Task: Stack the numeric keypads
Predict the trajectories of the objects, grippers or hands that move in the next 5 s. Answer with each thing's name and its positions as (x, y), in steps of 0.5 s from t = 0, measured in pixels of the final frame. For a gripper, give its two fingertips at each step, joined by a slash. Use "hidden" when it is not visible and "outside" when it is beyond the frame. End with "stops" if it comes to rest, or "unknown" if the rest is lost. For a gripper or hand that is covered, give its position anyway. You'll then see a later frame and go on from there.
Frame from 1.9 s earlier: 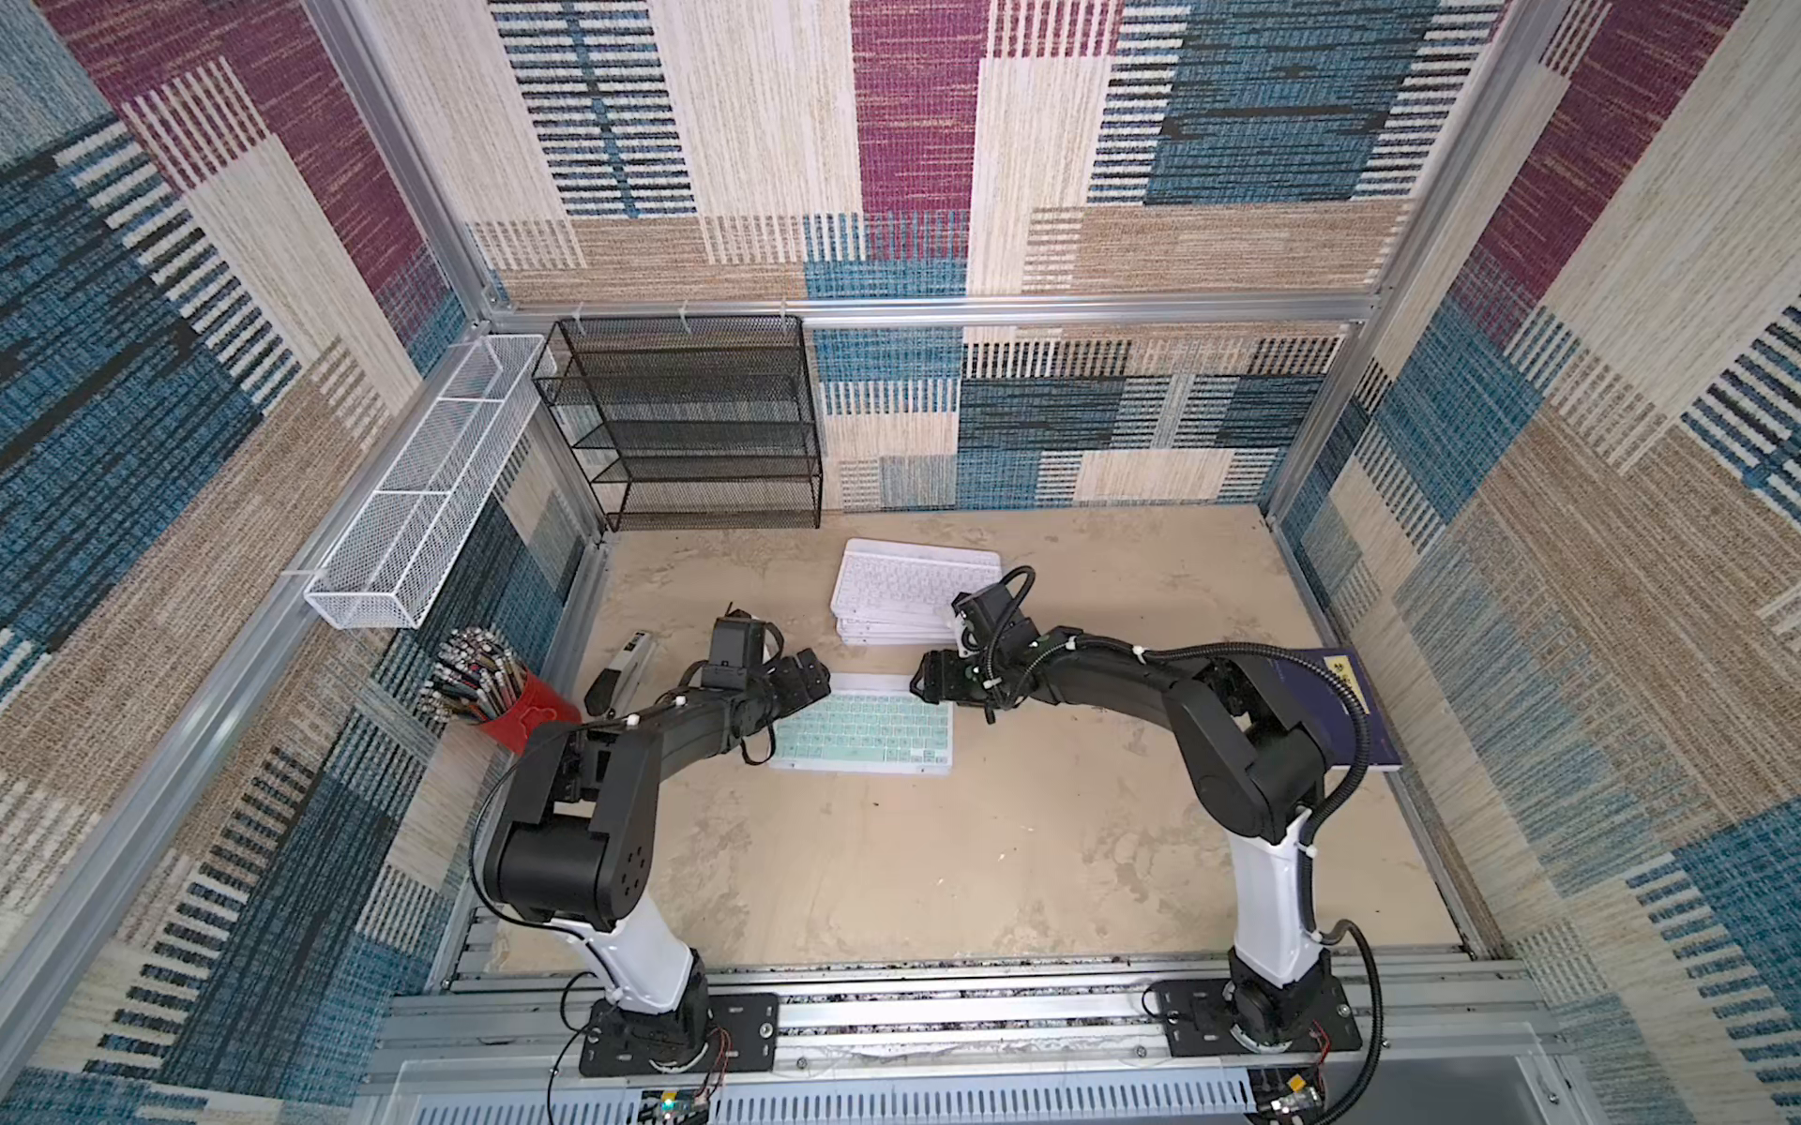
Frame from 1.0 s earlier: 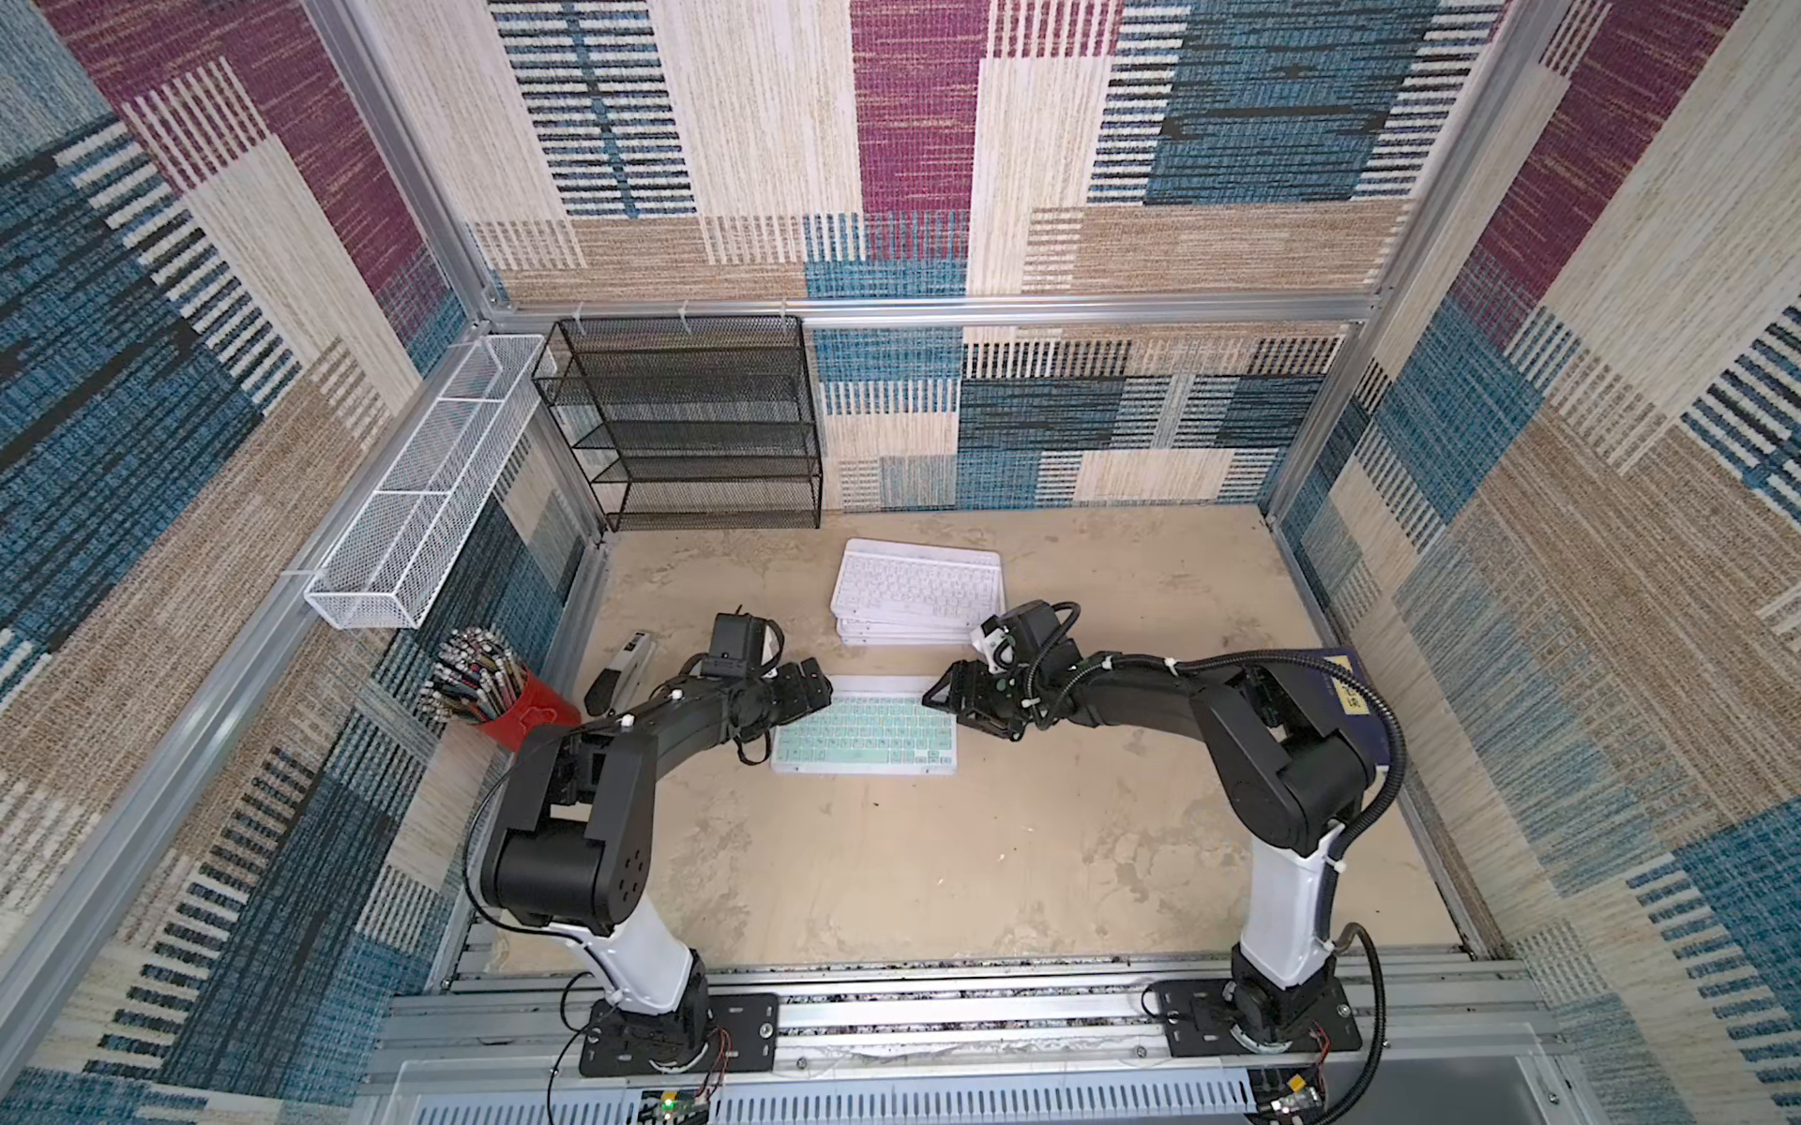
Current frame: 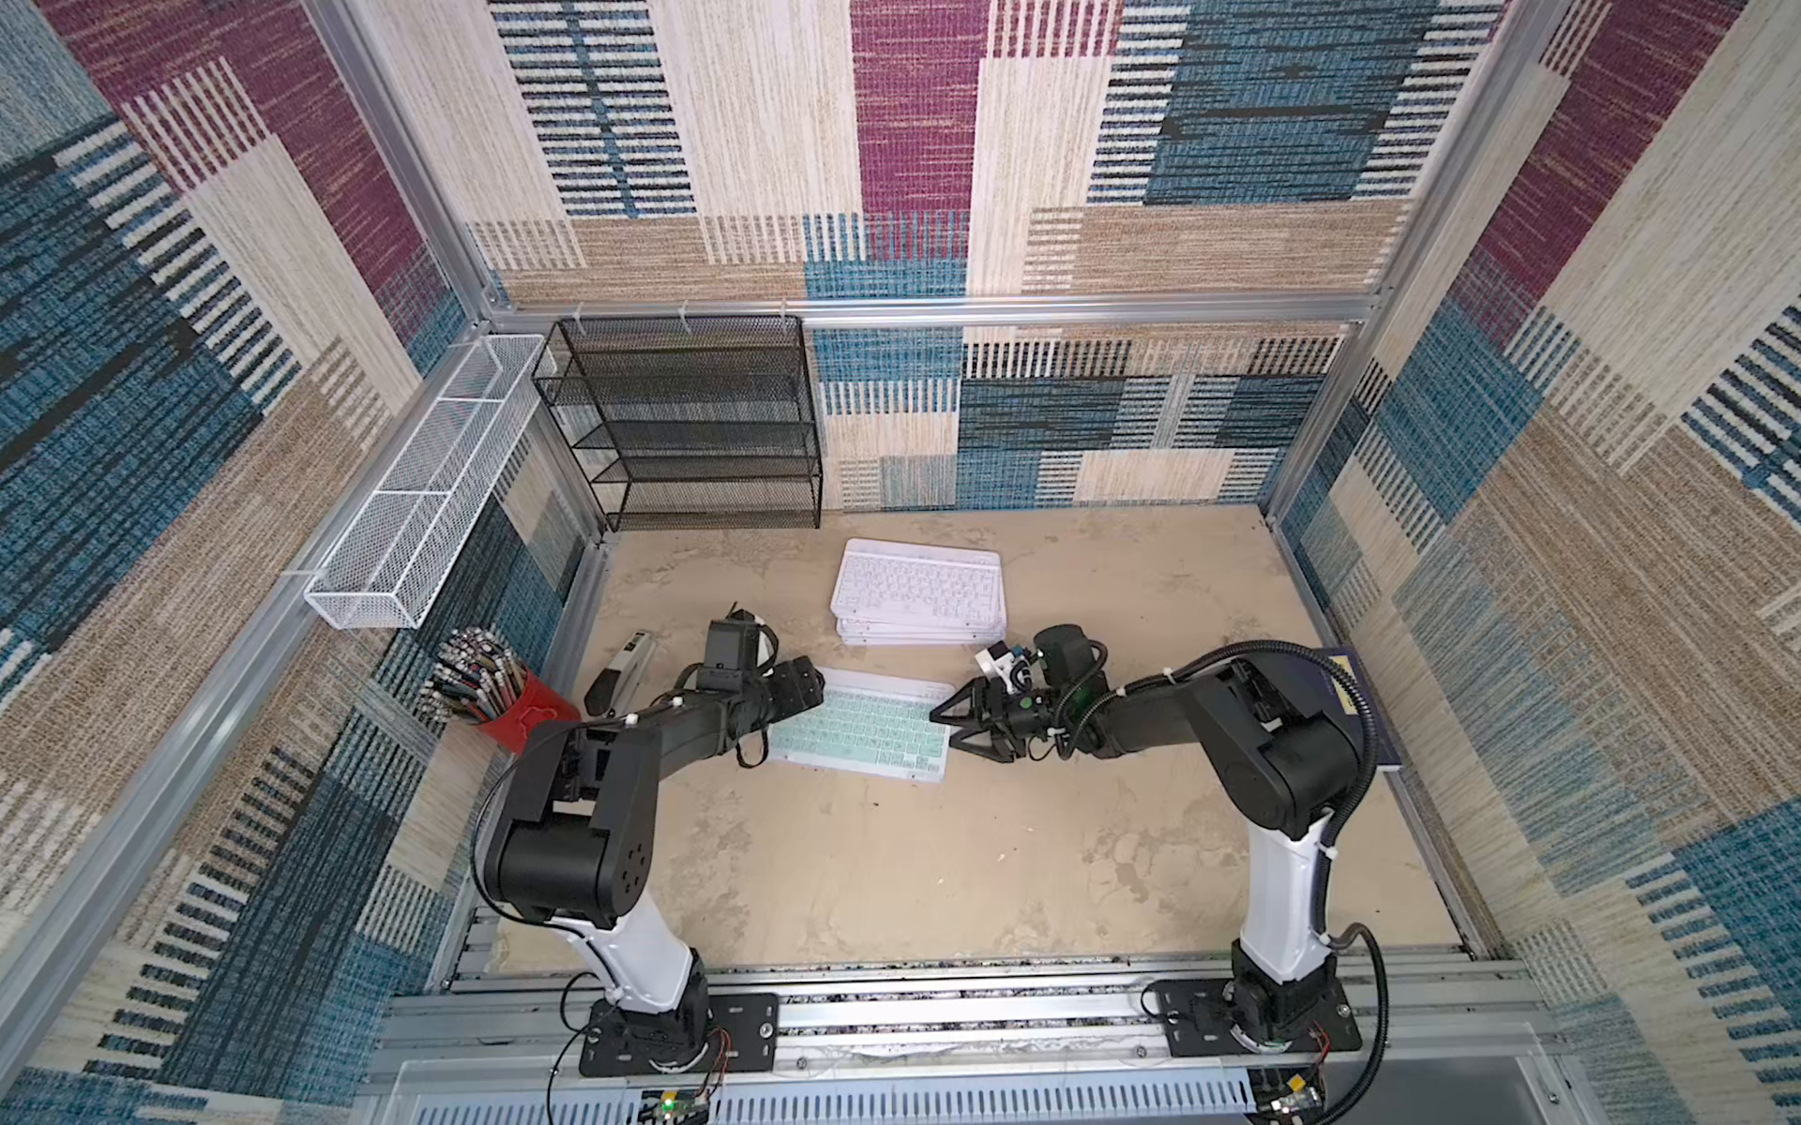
mint green keypad: (861, 723) (867, 723) (870, 723) (863, 718) (857, 718) (861, 715) (889, 686) (903, 661) (857, 665) (832, 699) (845, 708)
left gripper: (822, 683)/(794, 712) (824, 697)/(792, 726) (801, 700)/(774, 730) (805, 681)/(778, 712) (814, 679)/(785, 710) (812, 678)/(784, 710) (881, 620)/(851, 664) (931, 652)/(895, 693) (908, 708)/(871, 739) (812, 699)/(784, 732) (797, 718)/(772, 748)
right gripper: (929, 714)/(951, 742) (933, 704)/(961, 730) (961, 695)/(992, 719) (947, 697)/(975, 721) (926, 697)/(949, 726) (928, 691)/(952, 719) (925, 692)/(949, 719) (926, 686)/(947, 713) (926, 677)/(948, 701) (914, 651)/(940, 670) (899, 658)/(924, 674)

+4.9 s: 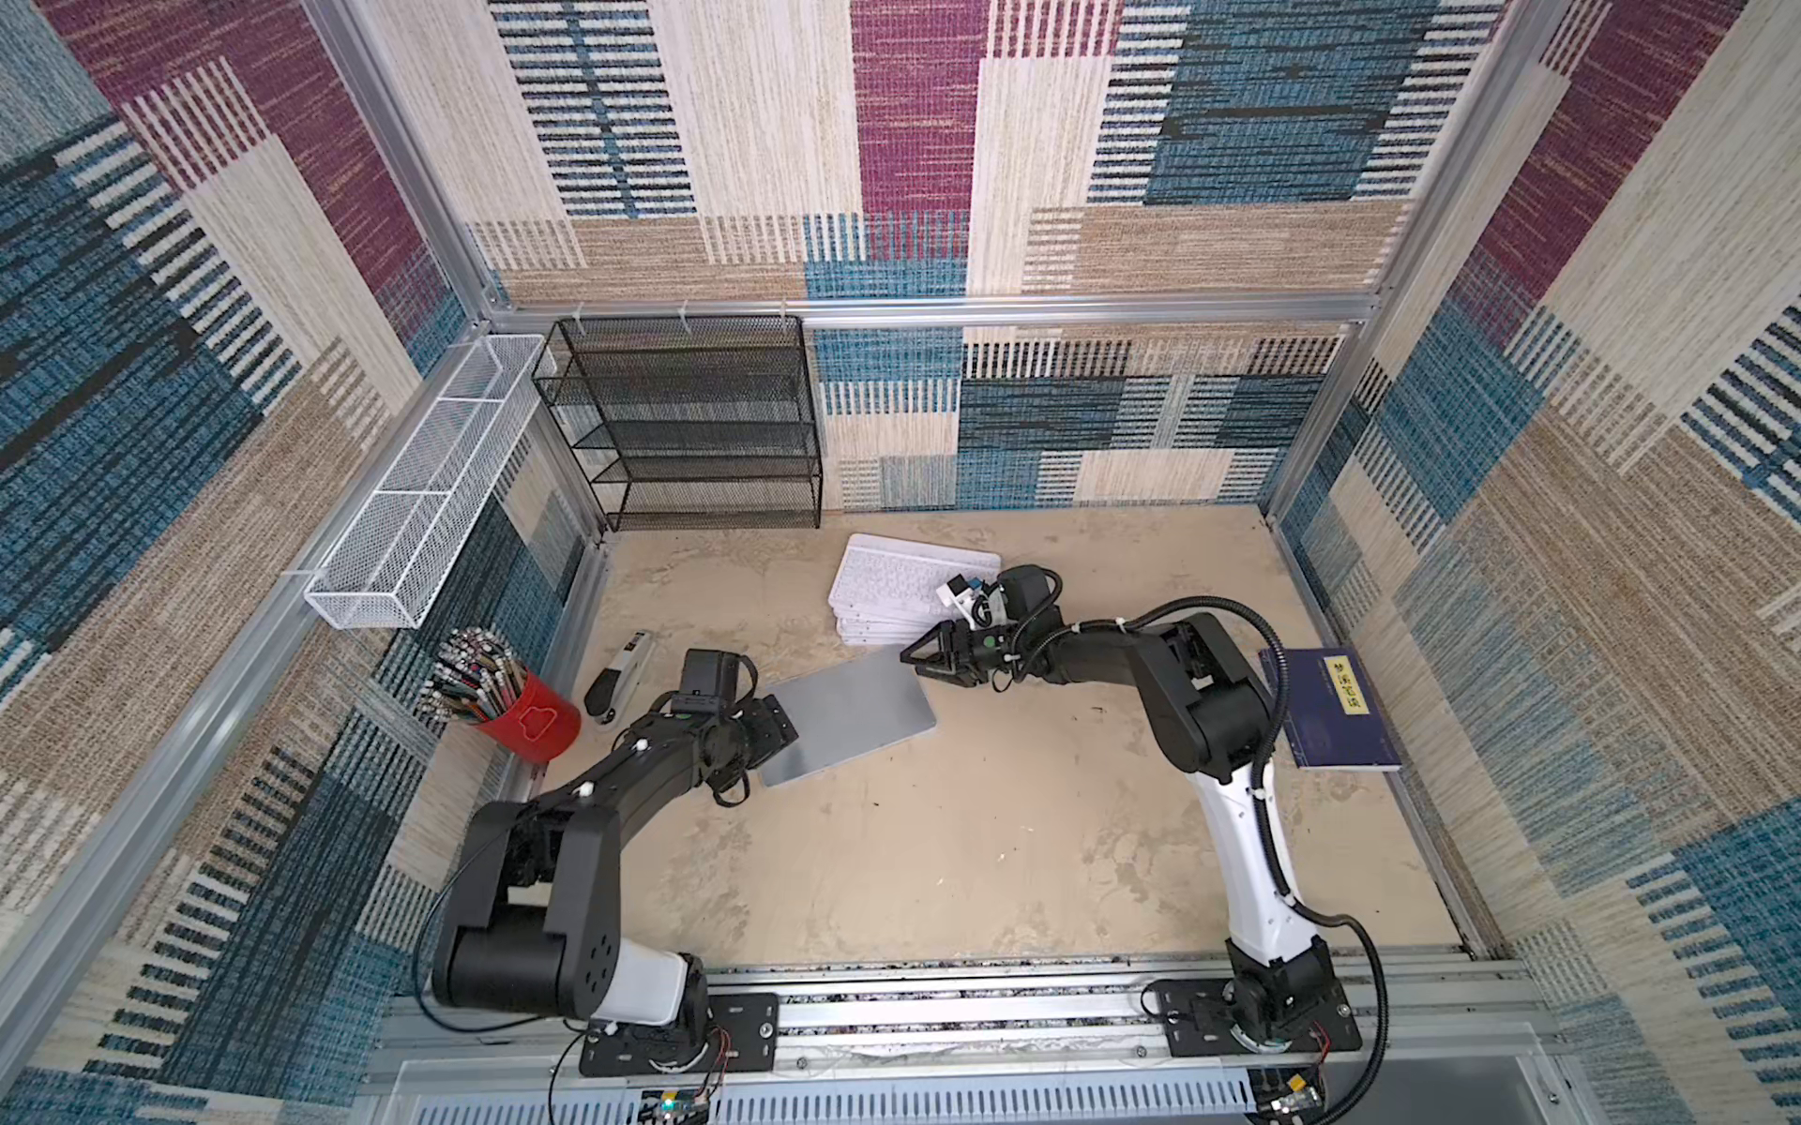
mint green keypad: (841, 714) (861, 683) (867, 675) (875, 624) (891, 651) (896, 668) (889, 669) (878, 669) (853, 678) (829, 696) (818, 703)
left gripper: (794, 728)/(768, 757) (813, 678)/(785, 712) (816, 692)/(788, 726) (796, 672)/(774, 703) (865, 690)/(842, 707) (908, 698)/(885, 705) (912, 689)/(886, 695) (906, 692)/(875, 697) (881, 689)/(850, 695) (873, 677)/(842, 699) (787, 684)/(756, 736)
right gripper: (900, 655)/(920, 672) (892, 669)/(937, 683) (895, 658)/(940, 675) (903, 622)/(940, 644) (909, 620)/(933, 644) (900, 621)/(919, 646) (886, 619)/(903, 647) (884, 613)/(898, 641) (861, 610)/(872, 638) (881, 634)/(906, 652) (888, 676)/(926, 687)

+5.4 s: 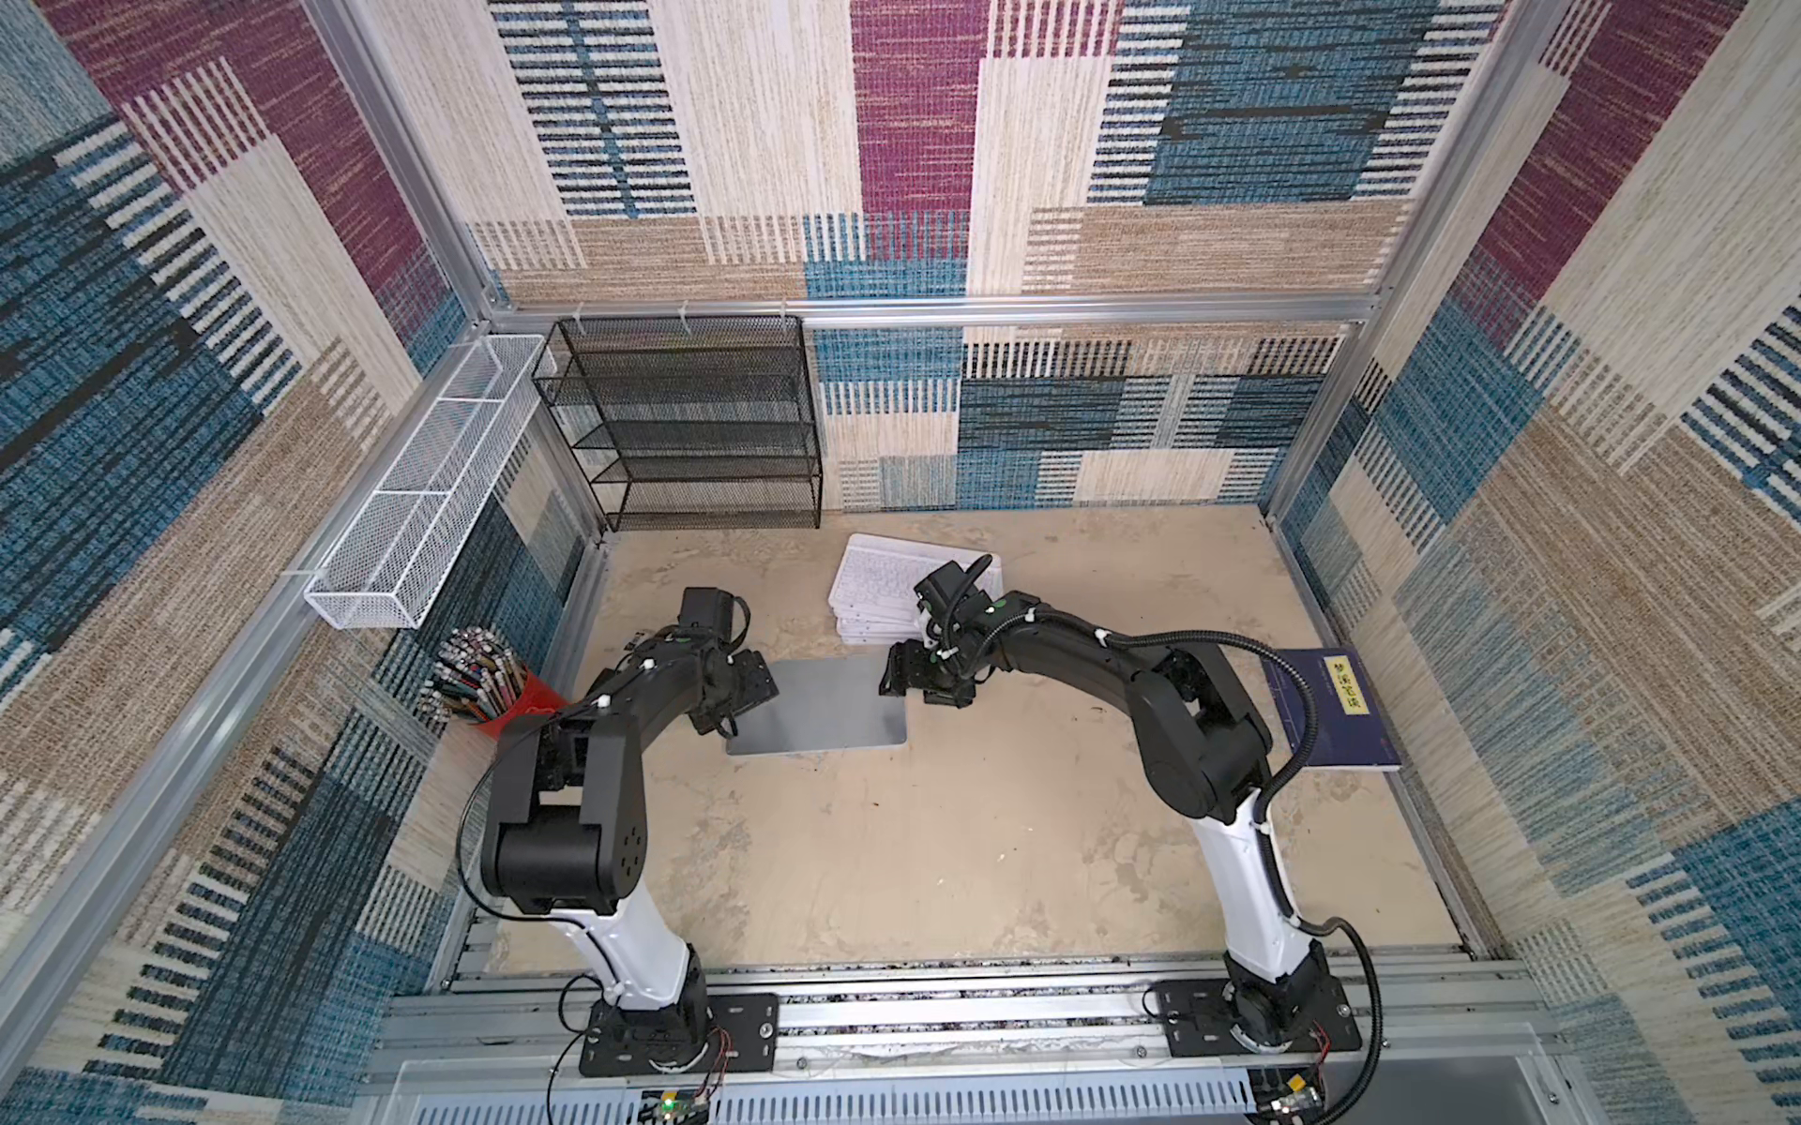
mint green keypad: (816, 703) (816, 703) (825, 708) (850, 704) (862, 692) (870, 678) (878, 664) (878, 678) (888, 675) (880, 666) (819, 654)
left gripper: (774, 686)/(732, 734) (771, 679)/(732, 729) (773, 685)/(736, 726) (794, 697)/(767, 732) (825, 698)/(800, 731) (857, 695)/(832, 727) (889, 692)/(864, 723) (887, 692)/(860, 723) (880, 699)/(855, 721) (862, 696)/(836, 701) (814, 668)/(819, 701)
right gripper: (881, 689)/(926, 700) (869, 684)/(914, 698) (883, 686)/(918, 706) (877, 668)/(925, 686) (884, 656)/(930, 673) (895, 646)/(935, 664) (906, 636)/(940, 655) (910, 648)/(940, 663) (903, 642)/(935, 655) (942, 593)/(969, 613) (977, 620)/(995, 645)

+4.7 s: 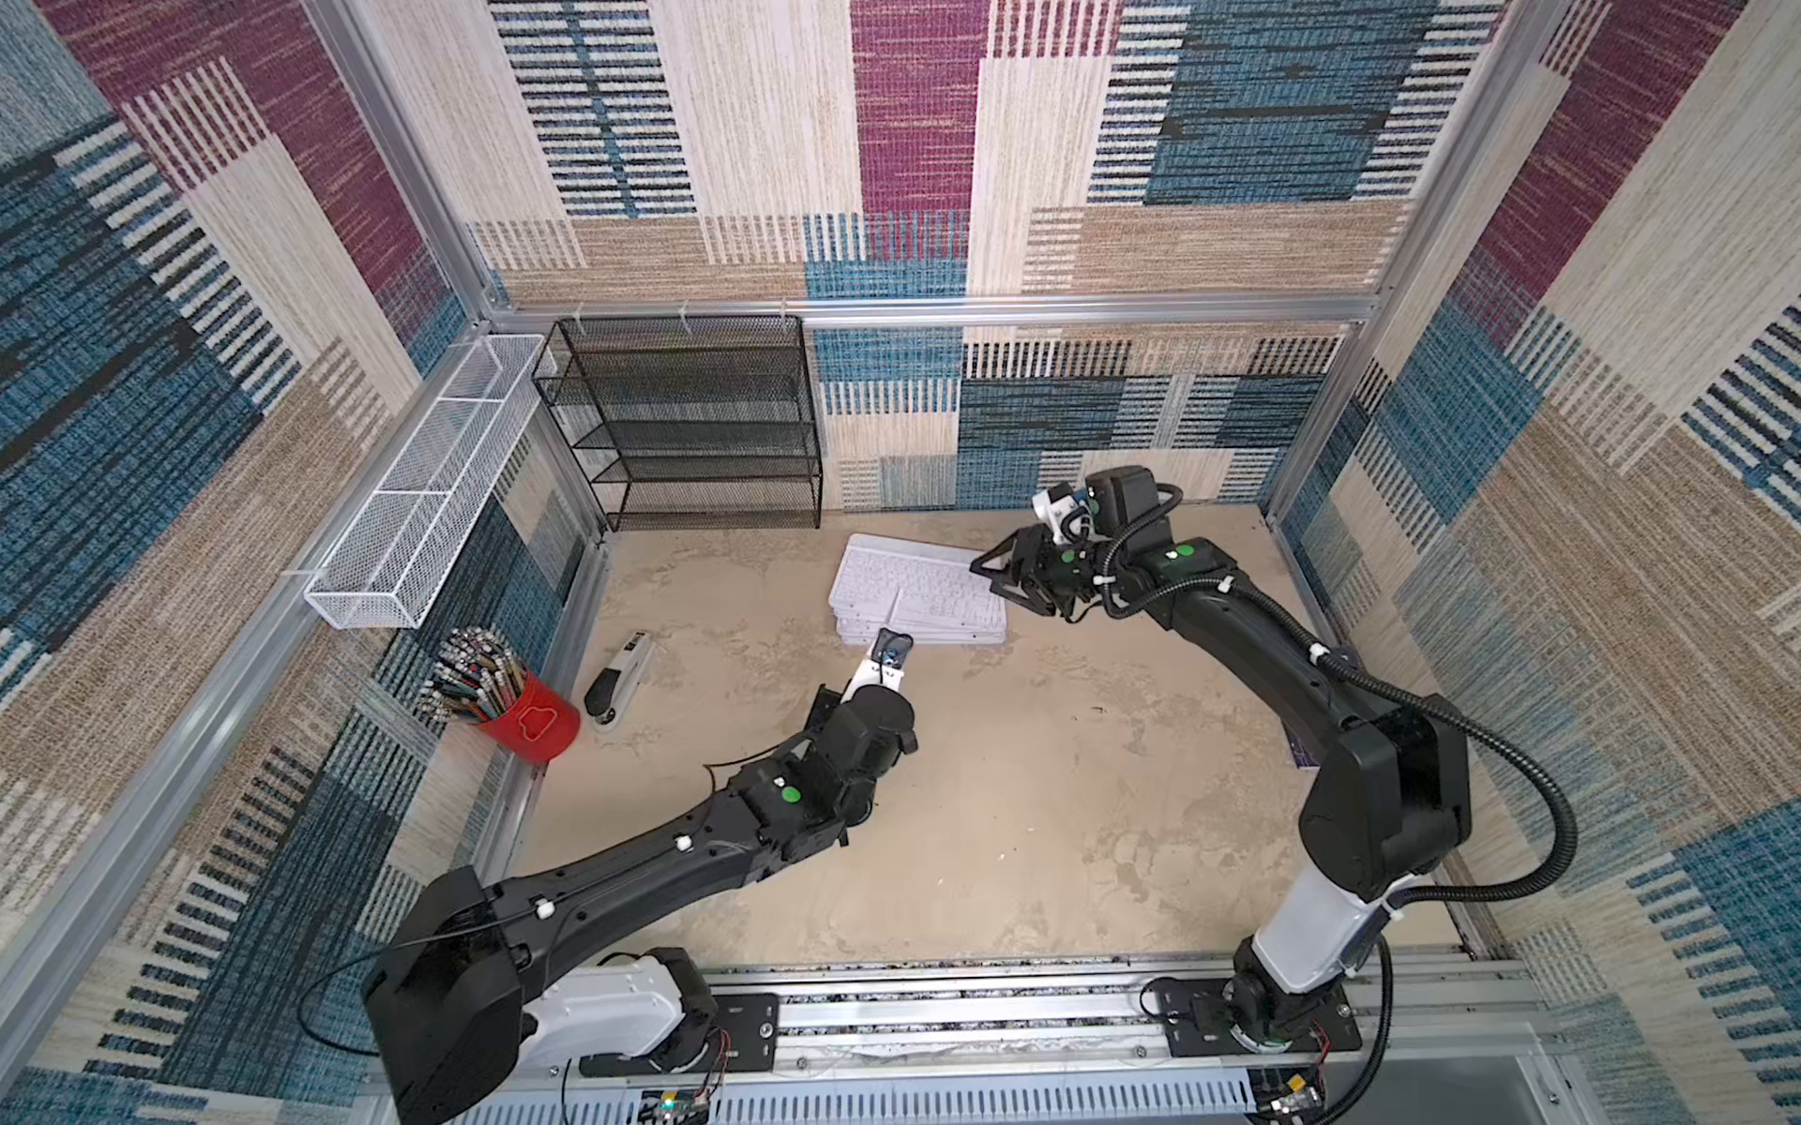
mint green keypad: (870, 664) (801, 650) (831, 647) (854, 629) (865, 617) (878, 597) (902, 569) (913, 572) (919, 576) stops
left gripper: (853, 692)/(824, 689) (796, 656)/(813, 704) (794, 639)/(797, 690) (809, 627)/(800, 677) (814, 613)/(802, 663) (812, 577)/(800, 621) (792, 580)/(773, 613) (825, 563)/(810, 591) (850, 547)/(836, 572) stops
right gripper: (971, 565)/(993, 591) (979, 643)/(994, 668) (978, 634)/(980, 662) (966, 640)/(972, 665) (954, 632)/(977, 657) (957, 600)/(979, 625) (975, 568)/(994, 591) (982, 570)/(1002, 593) (981, 571)/(1005, 597) (988, 561)/(1013, 587) (995, 562)/(1019, 583)

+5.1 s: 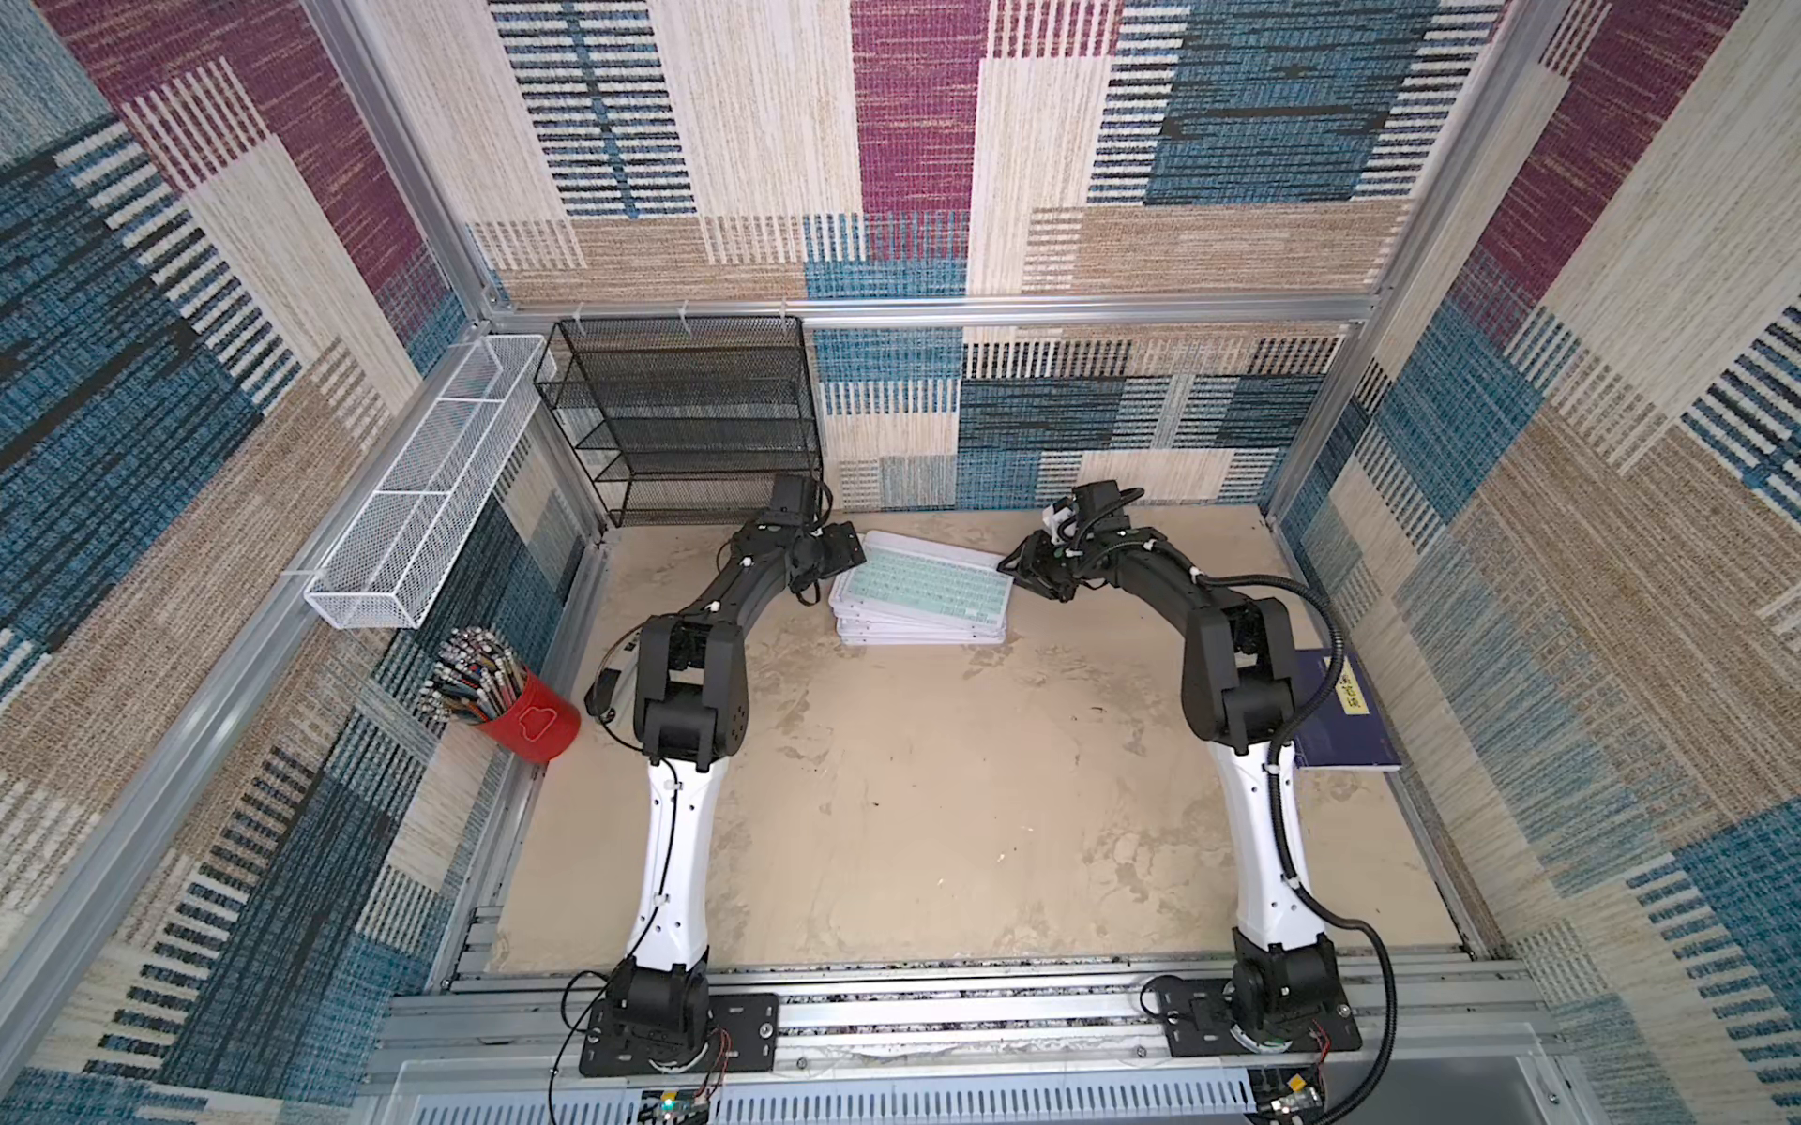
left gripper: (861, 548)/(844, 571) (870, 567)/(850, 591) (878, 585)/(855, 610) (887, 590)/(860, 615) (860, 570)/(859, 600) (801, 620)/(762, 645) (737, 689)/(642, 706) (734, 673)/(640, 674) (733, 664)/(640, 657) (737, 666)/(641, 663) (737, 682)/(644, 691)
right gripper: (996, 565)/(1019, 585) (984, 558)/(1010, 581) (971, 551)/(1002, 577) (971, 558)/(1004, 584) (989, 555)/(1020, 576) (1033, 575)/(1053, 609) (1083, 602)/(1089, 652) (1134, 639)/(1129, 689) (1164, 657)/(1153, 709) (1160, 649)/(1151, 704) (1159, 665)/(1153, 721)

